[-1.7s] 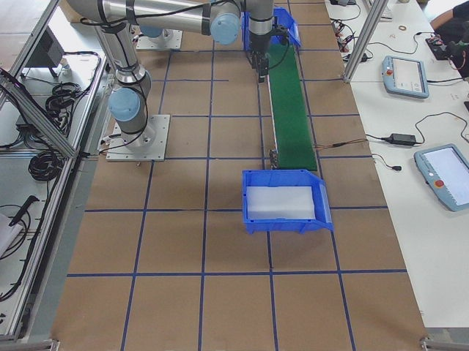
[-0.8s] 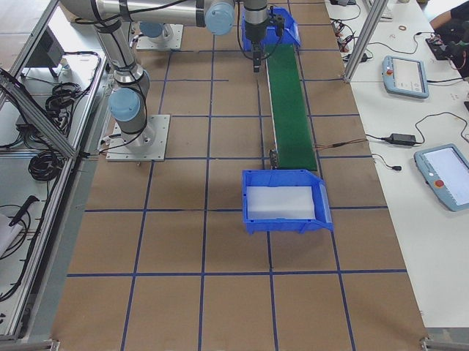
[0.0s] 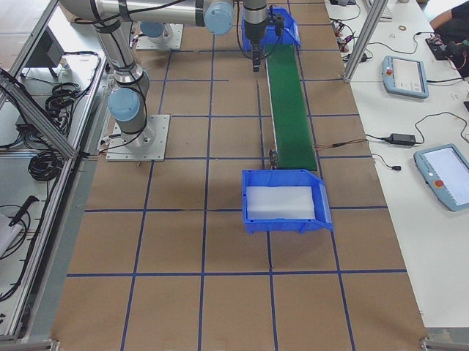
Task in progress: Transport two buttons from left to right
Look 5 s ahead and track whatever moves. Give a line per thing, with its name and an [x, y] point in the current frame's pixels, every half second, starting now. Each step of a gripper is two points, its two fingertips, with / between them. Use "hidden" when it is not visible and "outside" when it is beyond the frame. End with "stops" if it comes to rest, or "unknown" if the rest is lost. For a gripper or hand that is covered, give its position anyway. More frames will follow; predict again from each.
right gripper: outside outside outside [270, 25]/[278, 25] [269, 25]/[278, 25] [269, 26]/[277, 26] [269, 26]/[277, 26] [270, 22]/[278, 22] [272, 28]/[280, 28] [275, 37]/[282, 37] [276, 43]/[283, 43]

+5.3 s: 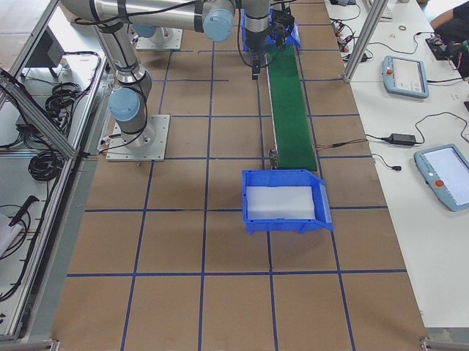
red push button: [279, 45] [278, 48] [277, 52] [277, 54] [277, 56] [277, 58] [277, 60] [278, 62] [278, 63] stops
right gripper: [276, 45]/[284, 45] [273, 40]/[283, 40] [271, 36]/[283, 36] [269, 30]/[280, 30] [265, 21]/[276, 21] [266, 21]/[276, 21] [267, 23]/[277, 23] [267, 24]/[278, 24] [267, 26]/[277, 26] stops

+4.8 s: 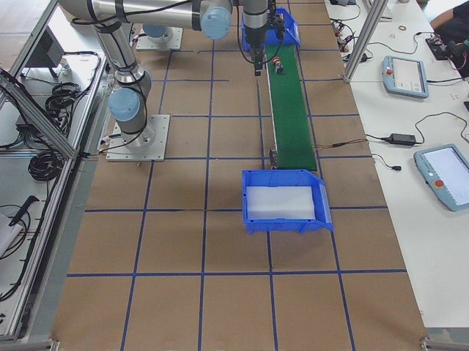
red push button: [278, 66] [278, 68] [279, 70] [279, 72] [279, 74] [279, 76] [280, 79] [280, 81] [281, 83] [281, 85] [282, 87]
yellow push button: hidden hidden hidden [276, 43] [274, 48] [278, 47] [279, 48] [280, 51] [280, 54] hidden hidden
left gripper: [258, 76]/[257, 70] [256, 78]/[256, 72] [256, 79]/[256, 73] [256, 80]/[256, 74] [256, 80]/[256, 74] [256, 80]/[256, 75] [259, 82]/[257, 76] [262, 85]/[258, 79] [265, 88]/[259, 81] [277, 91]/[266, 85] [288, 95]/[273, 89]
right gripper: [266, 29]/[275, 29] [266, 26]/[274, 26] [268, 31]/[277, 31] [272, 42]/[280, 42] [271, 46]/[279, 46] [274, 46]/[282, 45] outside outside outside outside outside

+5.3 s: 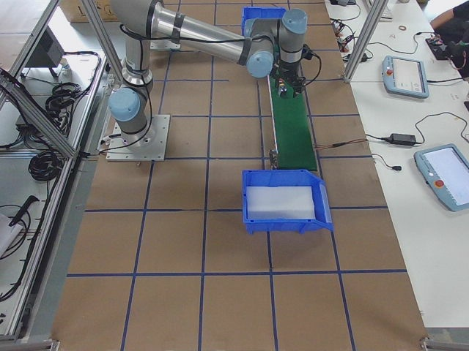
red push button: [282, 88] [282, 91] [283, 93] [283, 96] [283, 98] [284, 100] [284, 102] [285, 104] [285, 104] [290, 115] [296, 129]
left gripper: [295, 97]/[277, 91] [299, 94]/[278, 89] [301, 93]/[278, 90] [300, 93]/[277, 92] [297, 98]/[276, 96] [296, 102]/[277, 101] [295, 104]/[277, 102] [293, 105]/[278, 103] [291, 105]/[280, 104] [295, 115]/[285, 114] [301, 130]/[291, 129]

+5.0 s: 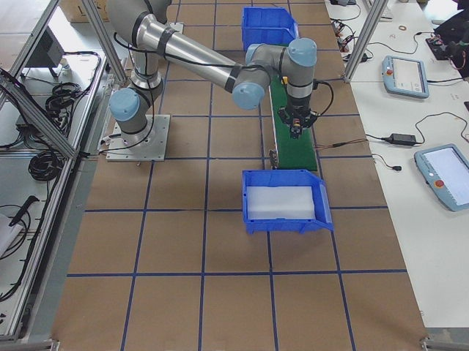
red push button: [296, 129] [292, 153] [288, 177] [284, 201] [281, 202] [278, 203] [276, 204] stops
yellow push button: hidden hidden hidden [284, 83] [285, 85] [285, 87] [285, 89] [286, 92] [286, 94] [287, 95] hidden
left gripper: [301, 129]/[291, 129] [295, 155]/[288, 152] [289, 180]/[286, 175] [283, 205]/[283, 199] [280, 207]/[280, 200] [277, 208]/[278, 201] [275, 208]/[276, 201] [274, 209]/[274, 201] [276, 202]/[276, 193] [278, 182]/[278, 174] [280, 145]/[280, 137]

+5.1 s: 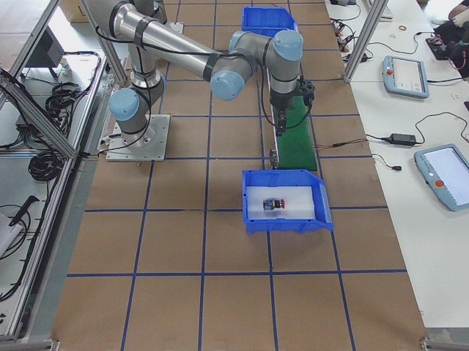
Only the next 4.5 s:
yellow push button: hidden hidden hidden [288, 106] [288, 108] [289, 110] [289, 112] [290, 115] [290, 117] [290, 119]
left gripper: [280, 136]/[280, 128] [280, 127]/[280, 119] [279, 117]/[279, 110] [279, 108]/[279, 101] [287, 108]/[279, 100] [295, 109]/[279, 100] [302, 109]/[281, 102] [305, 109]/[283, 106] [305, 111]/[283, 109] [305, 113]/[283, 112]

